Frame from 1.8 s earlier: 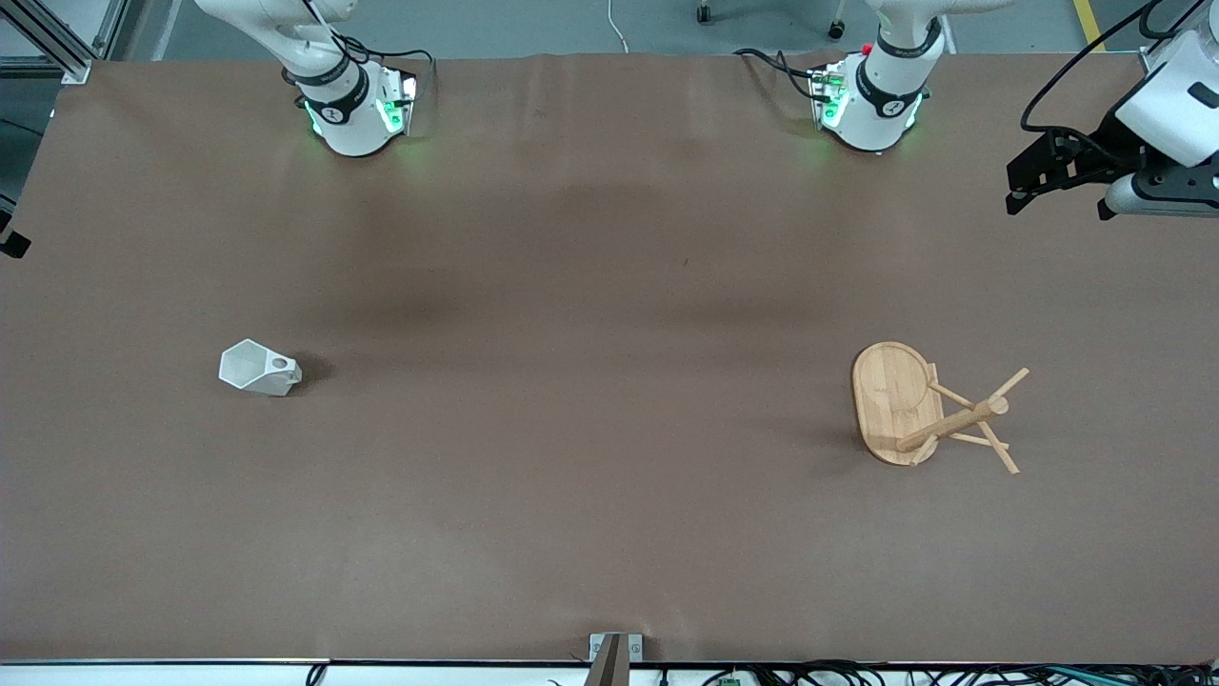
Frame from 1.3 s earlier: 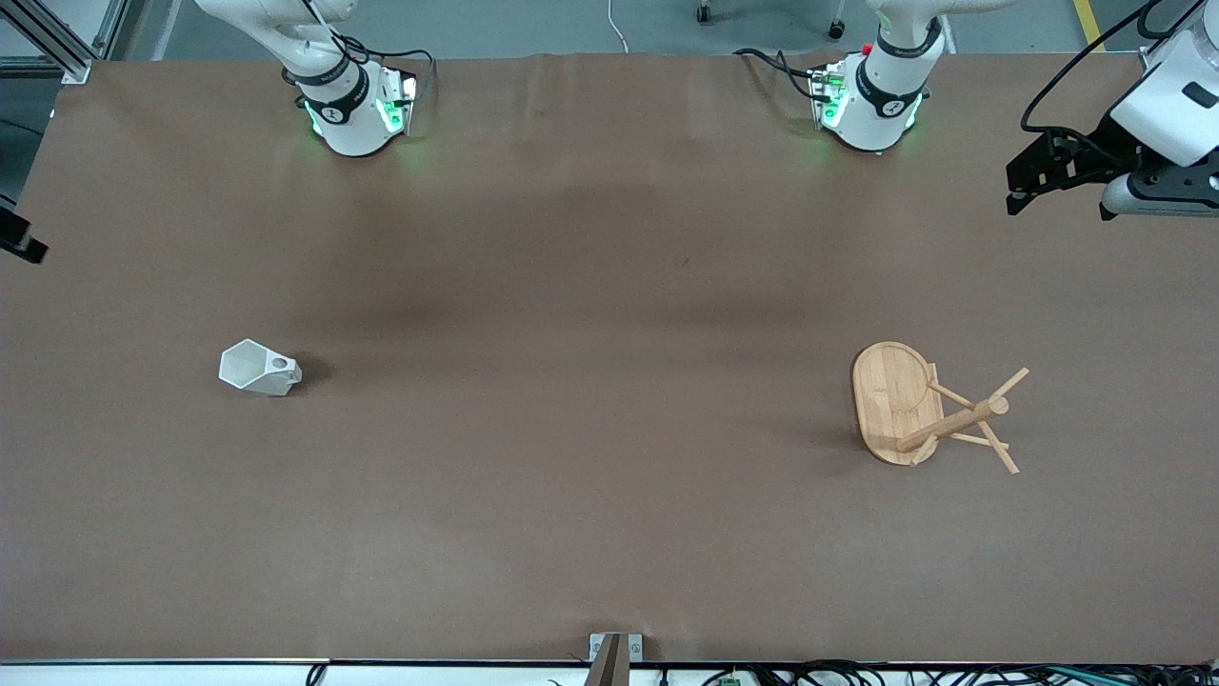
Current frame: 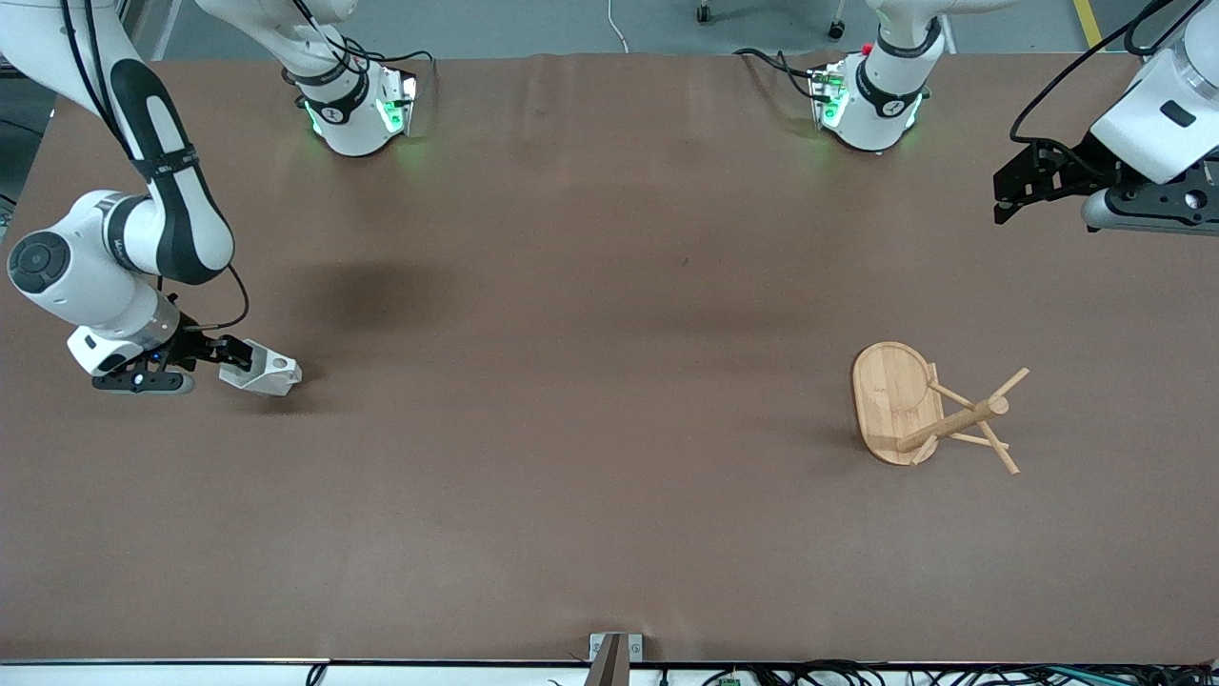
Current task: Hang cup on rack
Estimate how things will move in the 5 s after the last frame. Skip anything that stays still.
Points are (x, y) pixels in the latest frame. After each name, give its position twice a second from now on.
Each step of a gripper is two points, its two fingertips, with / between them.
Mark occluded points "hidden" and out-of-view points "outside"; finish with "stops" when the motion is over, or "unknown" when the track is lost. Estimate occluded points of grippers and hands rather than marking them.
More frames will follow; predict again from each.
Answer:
white faceted cup: (257, 368) (257, 368) (257, 368) (254, 370) (251, 373) (257, 374) (358, 355) (492, 317) (564, 270) (590, 243) (594, 230)
robot's left gripper: (1000, 218)/(1085, 225) (1000, 218)/(1084, 226) (999, 219)/(1083, 226) (981, 215)/(1064, 225) (974, 211)/(1058, 223) (982, 206)/(1068, 218) (979, 204)/(1065, 219) (863, 171)/(936, 208) (737, 138)/(798, 193) (652, 161)/(698, 223) (611, 167)/(638, 233)
robot's right gripper: (191, 365)/(243, 365) (203, 367)/(249, 367) (215, 377)/(244, 377) (226, 379)/(239, 378) (234, 379)/(238, 379) (223, 381)/(228, 380) (343, 363)/(346, 362) (484, 329)/(486, 328) (570, 278)/(572, 276) (592, 252)/(594, 249) (594, 249)/(595, 246)

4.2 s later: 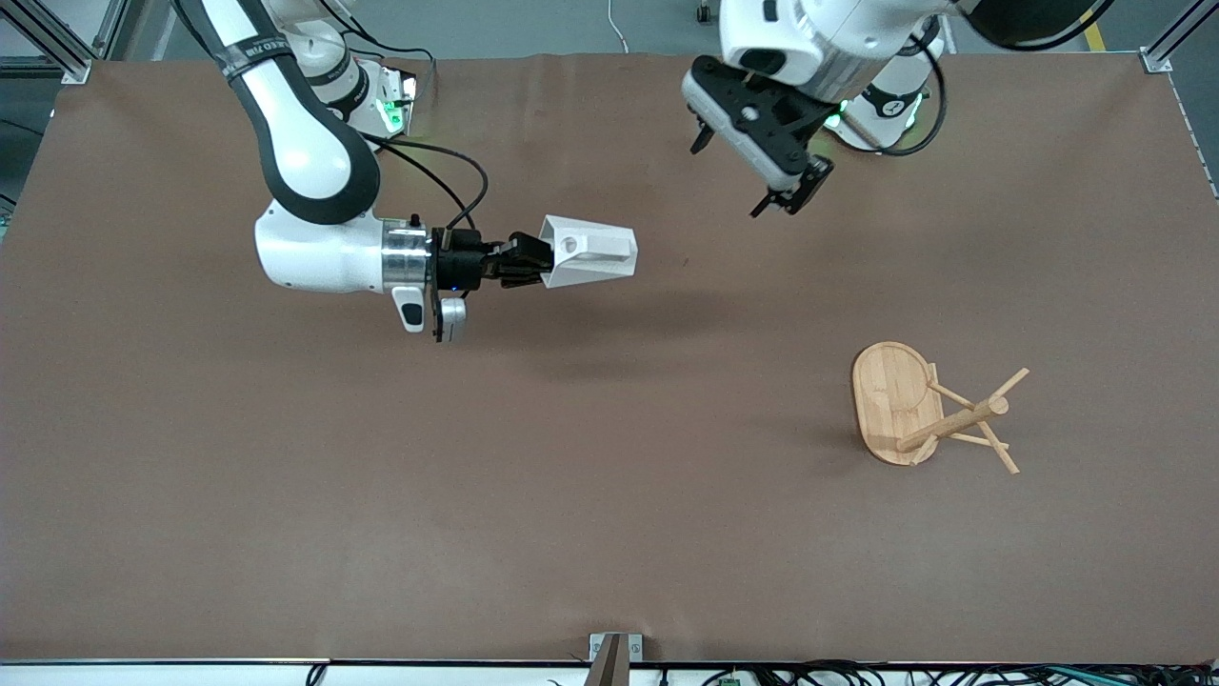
white faceted cup: (587, 252) (591, 238) (596, 225) (599, 218) (600, 216) (623, 235) (649, 256) (692, 282) (786, 319) (864, 349) (878, 349)
robot's left gripper: (702, 150)/(758, 207) (626, 166)/(665, 230) (607, 162)/(629, 229) (613, 170)/(623, 237) (613, 187)/(619, 239) (614, 185)/(619, 238) (635, 203)/(652, 256) (686, 245)/(727, 287) (781, 285)/(833, 316) (854, 314)/(908, 334) (861, 318)/(911, 331)
robot's right gripper: (580, 265)/(582, 264) (591, 252)/(592, 249) (597, 244)/(598, 241) (600, 234)/(601, 231) (601, 233)/(602, 230) (601, 232)/(602, 227) (581, 252)/(589, 216) (495, 279)/(519, 247) (333, 306)/(386, 293) (130, 299)/(198, 302) outside/(75, 221)

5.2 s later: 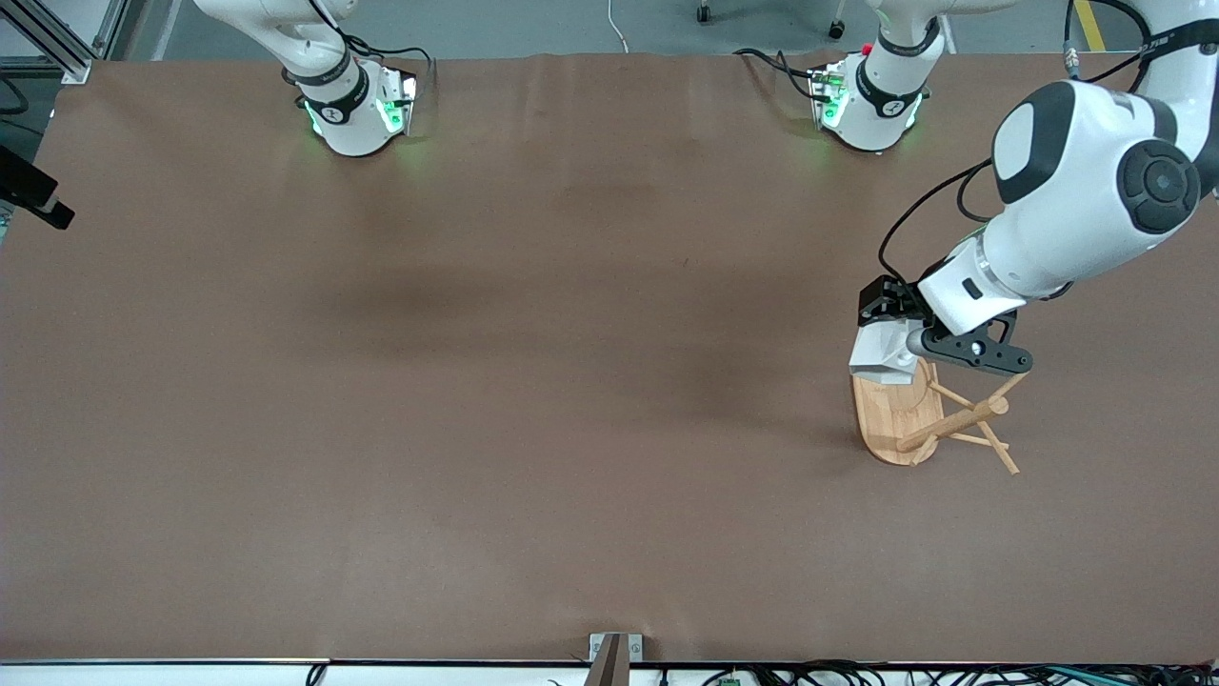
white faceted cup: (884, 349) (874, 356) (884, 364) (884, 378) (893, 389) (906, 394) (915, 398) (921, 406) (928, 412) stops
robot's left gripper: (864, 320)/(911, 332) (854, 329)/(900, 340) (868, 337)/(913, 350) (868, 351)/(912, 369) (873, 360)/(917, 379) (885, 364)/(928, 382) (896, 368)/(939, 386) (895, 367)/(943, 388) (911, 354)/(967, 374) (938, 272)/(1007, 283) (983, 224)/(1063, 231)

